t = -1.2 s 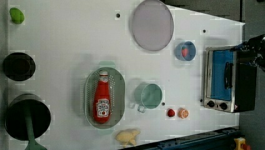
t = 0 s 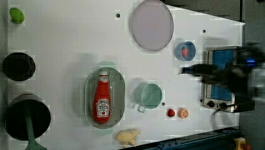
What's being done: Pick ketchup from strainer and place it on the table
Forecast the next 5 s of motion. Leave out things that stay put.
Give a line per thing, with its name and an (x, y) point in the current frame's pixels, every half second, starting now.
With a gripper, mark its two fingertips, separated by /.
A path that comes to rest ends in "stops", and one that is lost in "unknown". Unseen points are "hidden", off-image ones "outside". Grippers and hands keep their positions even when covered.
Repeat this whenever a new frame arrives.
red ketchup bottle: (102, 99) (102, 99) (102, 99) (102, 100) (102, 102) (103, 103) (114, 99) (135, 90) (156, 81) (174, 76) (190, 73)
black robot gripper: (181, 71)/(193, 77) (122, 103)/(136, 107) (98, 111)/(113, 114) (94, 110)/(110, 111) (94, 108)/(110, 109) (95, 105)/(110, 107) (107, 99)/(121, 101) (127, 89)/(142, 92) (147, 79)/(163, 83) (166, 73)/(181, 79) (183, 68)/(197, 76)

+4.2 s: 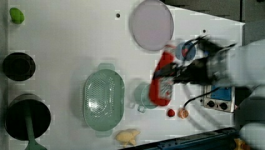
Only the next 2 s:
red ketchup bottle: (163, 78) (179, 75) (195, 72) (197, 73) (181, 79)
black robot gripper: (154, 75)/(170, 80) (171, 71)/(186, 78) (189, 67)/(203, 75) (193, 67)/(206, 76) (180, 71)/(192, 81)

